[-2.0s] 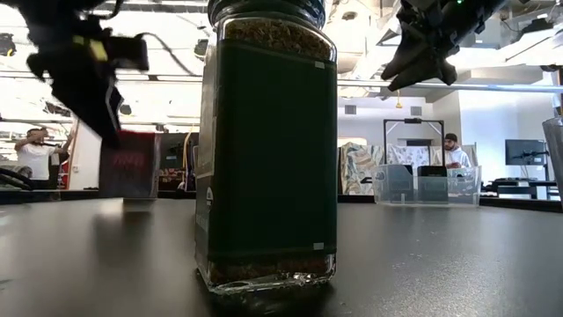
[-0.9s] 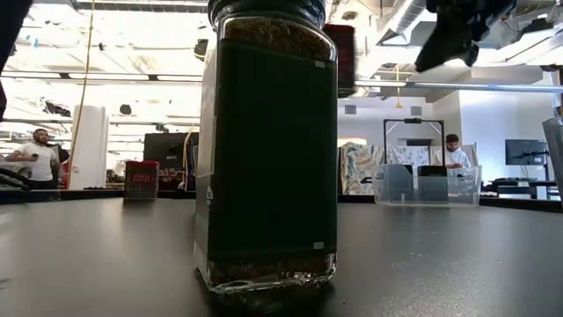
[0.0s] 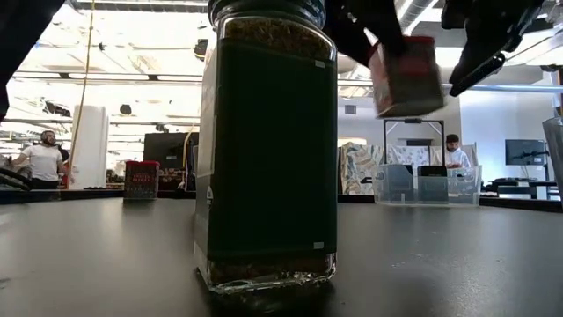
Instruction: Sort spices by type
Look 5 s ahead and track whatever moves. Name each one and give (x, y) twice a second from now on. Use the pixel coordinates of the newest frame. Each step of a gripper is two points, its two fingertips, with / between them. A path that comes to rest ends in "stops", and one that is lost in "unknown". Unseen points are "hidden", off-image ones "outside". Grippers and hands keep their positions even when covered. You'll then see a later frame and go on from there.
red smoked paprika tin: (406, 77) (385, 97) (377, 98) (376, 98) (375, 98) (377, 99) (376, 104) (384, 99) stops
robot's left gripper: (377, 70)/(394, 55) (361, 87)/(376, 75) (358, 88)/(372, 77) (361, 87)/(375, 76) (357, 88)/(371, 78) (358, 88)/(372, 77) (357, 90)/(371, 80) (364, 85)/(379, 74) (368, 83)/(383, 71) (367, 83)/(383, 71) (362, 87)/(377, 75)
robot's right gripper: (450, 84)/(451, 97) (438, 59)/(427, 85) (414, 53)/(390, 74) (397, 58)/(375, 75) (382, 64)/(363, 79) (376, 56)/(360, 73) (391, 70)/(369, 87) (391, 71)/(370, 88) (398, 79)/(376, 94) stops

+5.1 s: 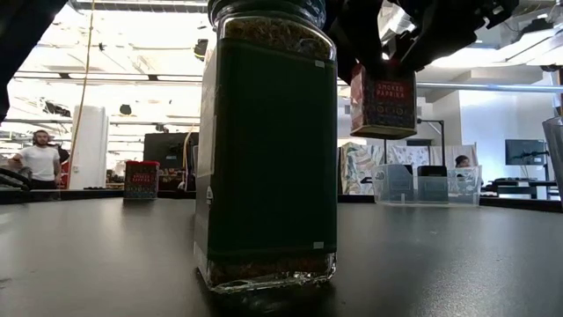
red smoked paprika tin: (384, 100) (393, 108) (399, 81) (380, 64) (403, 54) (426, 43) (380, 11) (510, 2) hidden hidden hidden
robot's left gripper: (361, 87)/(377, 76) (358, 85)/(377, 71) (309, 64)/(317, 50) (330, 51)/(340, 34) (324, 43)/(332, 24) (274, 31)/(278, 17) (205, 19)/outside (193, 33)/outside (198, 29)/outside stops
robot's right gripper: (396, 83)/(378, 95) (401, 85)/(383, 97) (415, 60)/(403, 78) (386, 39)/(384, 61) (384, 46)/(387, 65) (434, 16)/(433, 42) outside outside outside outside outside

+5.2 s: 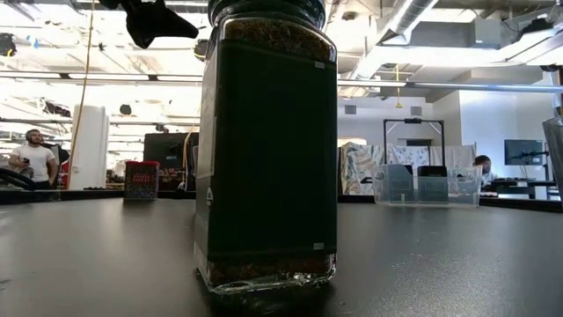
robot's left gripper: (198, 29)/outside (198, 29)/outside (198, 29)/outside (198, 29)/outside (198, 29)/outside (198, 30)/outside (198, 30)/outside (198, 30)/outside (198, 30)/outside (205, 52)/(212, 17) (251, 74)/(264, 52)
robot's right gripper: outside outside outside outside outside outside outside outside/(552, 62) (433, 39)/(452, 71) (419, 82)/(445, 101) (441, 130)/(460, 139)

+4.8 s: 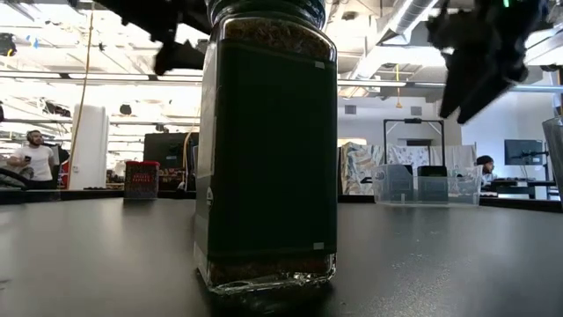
robot's left gripper: (225, 65)/(235, 39) (278, 89)/(295, 75) (287, 117)/(305, 110) (290, 143)/(306, 137) (286, 149)/(300, 144) (285, 156)/(299, 151) (285, 164)/(299, 161) (285, 164)/(298, 161) (284, 164)/(298, 161) (282, 173)/(297, 169) (285, 172)/(299, 169)
robot's right gripper: (438, 119)/(457, 125) (432, 117)/(447, 132) (430, 113)/(444, 129) (429, 112)/(445, 130) stops

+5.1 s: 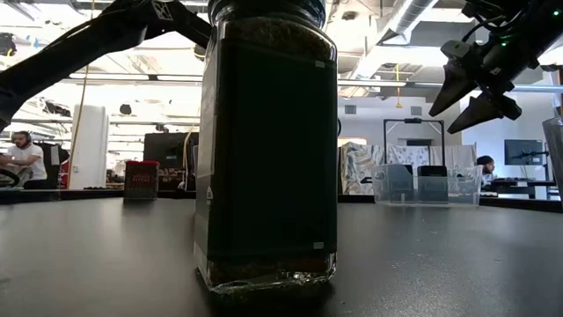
robot's left gripper: (286, 172)/(300, 168) (288, 171)/(300, 168) (288, 165)/(298, 163) (298, 104)/(308, 99) (312, 62)/(318, 54) (296, 81)/(298, 73) (286, 107)/(283, 101) (296, 140)/(293, 138) (293, 158)/(291, 156) stops
robot's right gripper: (428, 116)/(448, 133) (428, 116)/(449, 133) (428, 116)/(448, 133) (429, 116)/(448, 133) (429, 116)/(446, 132) (429, 116)/(446, 132) (427, 115)/(448, 133) (427, 120)/(448, 137) (427, 127)/(449, 142) stops

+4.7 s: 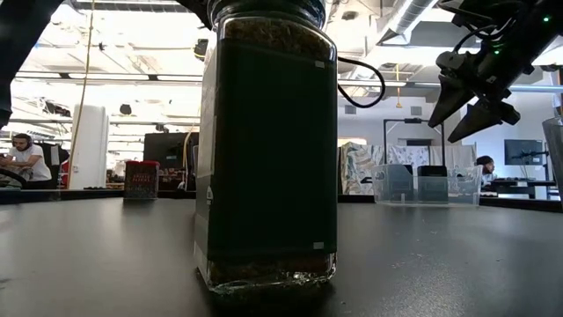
robot's left gripper: (291, 158)/(289, 157) (290, 159)/(288, 158) (290, 159)/(289, 158) (293, 152)/(292, 151) (278, 136)/(276, 132) (269, 92)/(266, 85) (215, 69)/(210, 56) (147, 81)/(137, 68) (137, 85)/(129, 70) stops
robot's right gripper: (427, 127)/(449, 142) (427, 127)/(449, 142) (427, 127)/(449, 142) (427, 127)/(449, 142) (427, 127)/(449, 142) (427, 127)/(448, 142) (399, 116)/(419, 134) (326, 68)/(339, 92) (272, 81)/(290, 94) (273, 134)/(284, 141) (273, 161)/(282, 165)

